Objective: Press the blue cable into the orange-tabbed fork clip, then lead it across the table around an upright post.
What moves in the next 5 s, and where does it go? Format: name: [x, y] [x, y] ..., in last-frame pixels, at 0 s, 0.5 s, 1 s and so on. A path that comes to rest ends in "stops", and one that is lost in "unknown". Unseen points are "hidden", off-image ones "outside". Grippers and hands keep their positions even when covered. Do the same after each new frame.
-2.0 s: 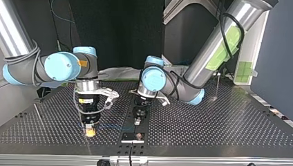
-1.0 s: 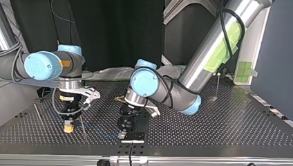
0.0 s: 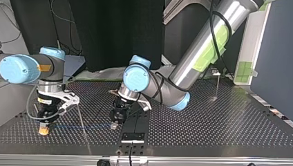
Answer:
blue cable: [89, 127] [88, 125] [92, 123] [93, 121] [93, 120] [93, 119] [92, 119] [91, 119] [90, 119] stops
robot's left gripper: [114, 128] [116, 127] [117, 126] [117, 117] [117, 114] [121, 113] [123, 113] [123, 112] stops
robot's right gripper: [47, 128] [44, 125] [56, 118] [69, 108] [74, 103] [76, 97] [77, 93] [81, 87] [84, 84] [85, 81] [85, 79]

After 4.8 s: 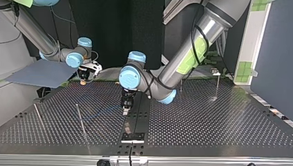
blue cable: [88, 118] [87, 118] [87, 120] [87, 121] [87, 121] [86, 120] [85, 119] [85, 118] [84, 117] [82, 115] [82, 113]
robot's left gripper: [125, 111] [126, 112] [126, 112] [126, 112] [126, 112] [126, 111] [128, 111] [126, 110] [122, 110] [116, 105] [116, 103]
robot's right gripper: [84, 81] [87, 76] [87, 72] [86, 70] [84, 68] [83, 66] [85, 59] [90, 53] [90, 55] [88, 58] [88, 60]

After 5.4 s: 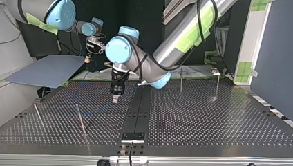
blue cable: [82, 113] [82, 112] [80, 108] [89, 93] [100, 79] [105, 73] [108, 68] [110, 66] [112, 65] [114, 64] [116, 64]
robot's left gripper: [116, 99] [118, 96] [122, 99] [123, 100] [123, 101] [125, 101] [123, 100] [121, 99] [111, 103] [100, 107] [82, 116]
robot's right gripper: [88, 60] [85, 58] [93, 52] [97, 57] [97, 60] [94, 66] stops

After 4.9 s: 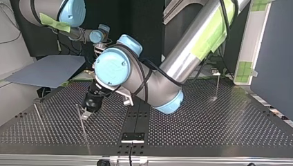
blue cable: [115, 64] [117, 63] [118, 62] [119, 62] [119, 63] [117, 65] [115, 69] [112, 73] [110, 74] [106, 78] [101, 84]
robot's left gripper: [85, 114] [86, 108] [91, 104] [97, 107] [100, 108] [102, 109] [102, 110] [101, 109] [101, 108] [100, 106] [95, 101]
robot's right gripper: [96, 66] [96, 66] [96, 66] [96, 66] [96, 66] [93, 71] [86, 82] [81, 92] [79, 90] [71, 92] [62, 94]

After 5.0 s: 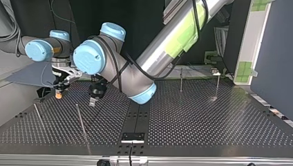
blue cable: [101, 84] [95, 89] [92, 93] [90, 96] [88, 97] [88, 96] [88, 97] [89, 100] [90, 104] [90, 108] [90, 112]
robot's left gripper: [95, 101] [93, 95] [88, 88] [103, 98] [94, 98] [82, 95] [77, 102] [91, 109] [98, 112] [106, 115] [105, 118]
robot's right gripper: [62, 94] [50, 98] [33, 102] [25, 102] [29, 99] [35, 99] [39, 100] [39, 100] [39, 100] [39, 102] [36, 106]

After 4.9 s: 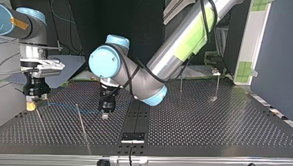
blue cable: [90, 112] [90, 115] [90, 114] [91, 116] [93, 119] [94, 118] [95, 119] [94, 119] [93, 119] [92, 120] [90, 118]
robot's left gripper: [105, 118] [107, 119] [108, 114] [110, 117] [116, 120] [120, 121] [119, 119] stops
robot's right gripper: [37, 105] [35, 110] [32, 115] [34, 120] [39, 119] [50, 113] [59, 109] [67, 103] [76, 94] [80, 90] [84, 85]

